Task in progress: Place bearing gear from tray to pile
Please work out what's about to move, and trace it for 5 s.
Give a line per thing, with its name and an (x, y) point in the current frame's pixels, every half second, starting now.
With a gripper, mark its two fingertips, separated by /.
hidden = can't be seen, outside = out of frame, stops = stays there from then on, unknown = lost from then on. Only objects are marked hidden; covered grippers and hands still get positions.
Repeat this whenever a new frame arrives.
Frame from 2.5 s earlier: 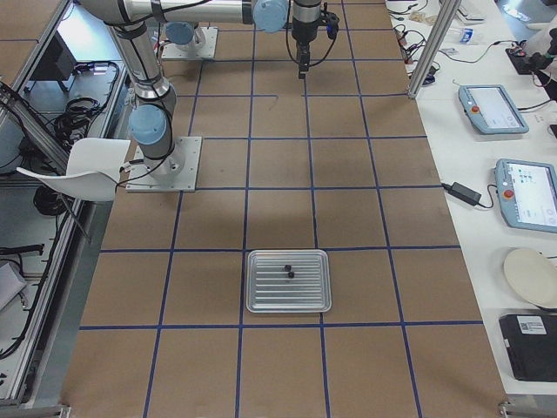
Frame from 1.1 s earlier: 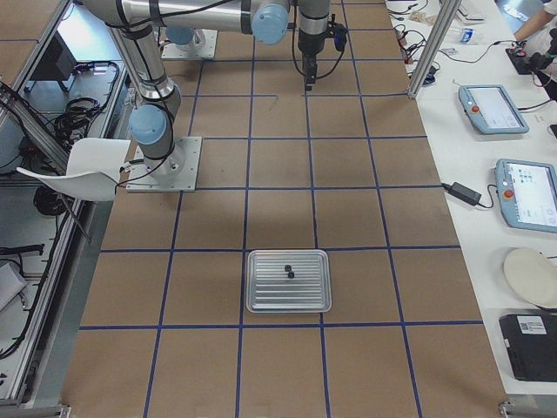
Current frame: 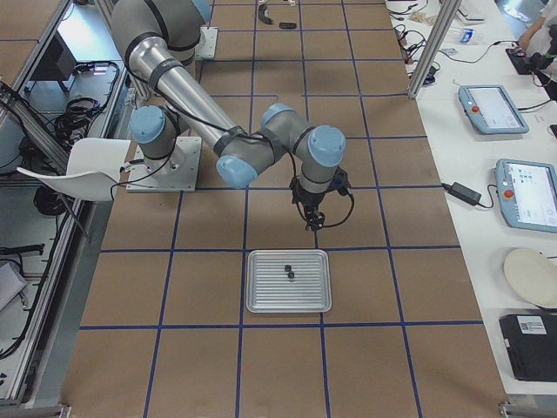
robot's right gripper: (297, 200)/(309, 225) (289, 248)/(308, 269) (289, 262)/(309, 282) (285, 264)/(308, 280) (279, 271)/(304, 281) (279, 274)/(301, 281) (281, 275)/(298, 281) (283, 276)/(296, 280) stops

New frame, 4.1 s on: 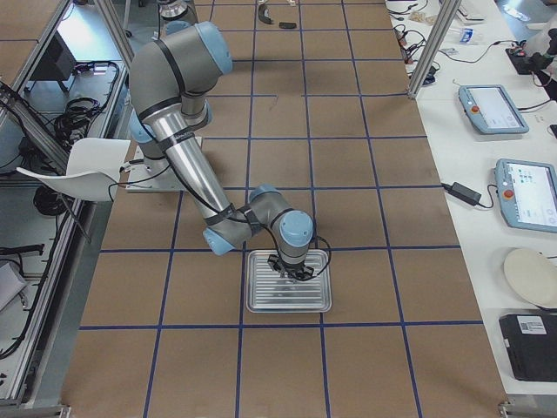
small black bearing gear: hidden hidden hidden (307, 227) (315, 152) (303, 97) (295, 91) (288, 86) hidden hidden hidden
robot's left gripper: outside outside outside outside outside outside outside/(274, 1) outside/(272, 2) outside/(278, 11) (290, 28)/(286, 40) (295, 59)/(290, 71)
robot's right gripper: (283, 276)/(295, 280) (285, 276)/(293, 279) (287, 274)/(294, 277) (302, 225)/(308, 229) (313, 144)/(317, 148) (297, 87)/(298, 90) (282, 77)/(283, 80) (285, 76)/(287, 84) (298, 79)/(300, 94) (308, 118)/(312, 137) (303, 176)/(306, 200)

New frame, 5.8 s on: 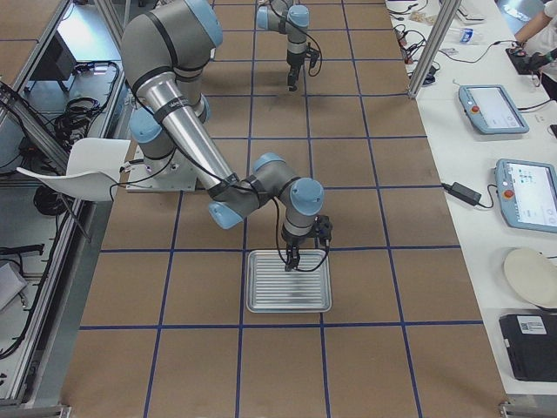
small black bearing gear: (288, 267) hidden hidden hidden hidden hidden (308, 164) (295, 120) (282, 84) stops
robot's left gripper: (295, 77)/(292, 88) (294, 82)/(292, 87) (299, 76)/(298, 80) (310, 42)/(309, 46) (307, 11)/(306, 14) (298, 0)/(297, 3) (294, 2)/(293, 5) (288, 8)/(287, 11) (284, 11)/(283, 14) (284, 8)/(282, 14) outside/(292, 5)
robot's right gripper: (286, 245)/(287, 270) (288, 255)/(289, 277) (286, 260)/(287, 274) (286, 262)/(287, 273) (286, 265)/(287, 272) (290, 241)/(291, 248) (305, 165)/(305, 171) (299, 104)/(299, 108) (281, 81)/(282, 85) (278, 81)/(279, 84) (293, 75)/(296, 87)

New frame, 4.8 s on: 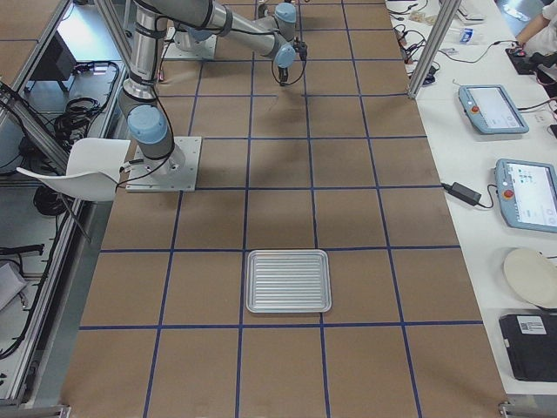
robot's left gripper: (289, 0)/(286, 9) outside/(303, 6) (311, 25)/(309, 36) (301, 58)/(299, 70) (288, 71)/(286, 83) (283, 75)/(281, 84) (283, 77)/(281, 83) (285, 75)/(285, 78) (299, 43)/(298, 46) (299, 6)/(298, 9) outside
robot's right gripper: (285, 77)/(286, 85) (309, 77)/(313, 94) (314, 57)/(317, 74) (304, 45)/(307, 62) (309, 55)/(312, 72) (305, 60)/(307, 76) (304, 60)/(307, 77) (304, 60)/(306, 76) (299, 62)/(301, 79) (296, 61)/(297, 77) (301, 61)/(302, 78)

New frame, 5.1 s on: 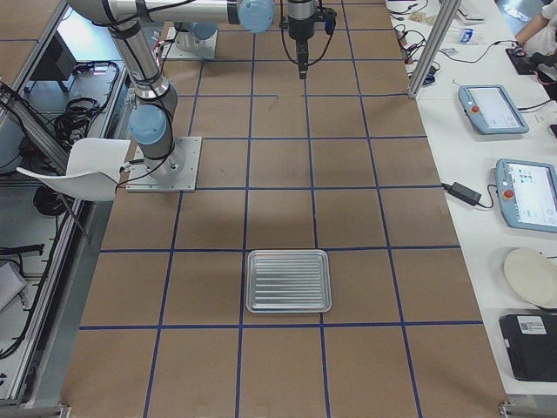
robot's left gripper: outside (287, 3)/(286, 5) (286, 6)/(285, 8) (285, 7)/(284, 9) (284, 8)/(283, 10) (285, 5)/(283, 10) outside outside outside outside outside

